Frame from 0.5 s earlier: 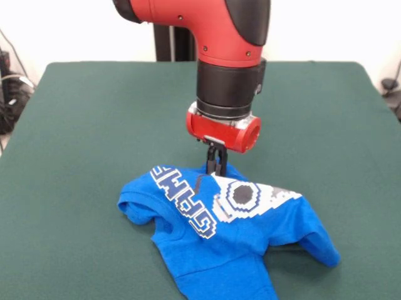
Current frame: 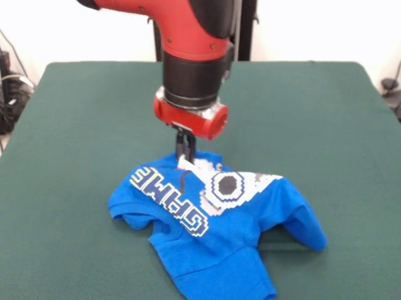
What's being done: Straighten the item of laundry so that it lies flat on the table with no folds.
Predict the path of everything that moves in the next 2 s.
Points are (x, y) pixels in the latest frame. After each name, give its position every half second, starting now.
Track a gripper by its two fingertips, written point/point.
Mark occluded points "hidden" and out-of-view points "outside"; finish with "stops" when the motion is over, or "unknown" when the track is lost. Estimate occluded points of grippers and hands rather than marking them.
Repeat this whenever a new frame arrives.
blue printed T-shirt: (213, 221) (207, 211) (233, 195) (263, 197) (266, 195)
gripper: (188, 162)/(188, 162) (179, 131)/(179, 131) (243, 99)/(243, 99) (296, 95)/(296, 95) (293, 93)/(293, 93)

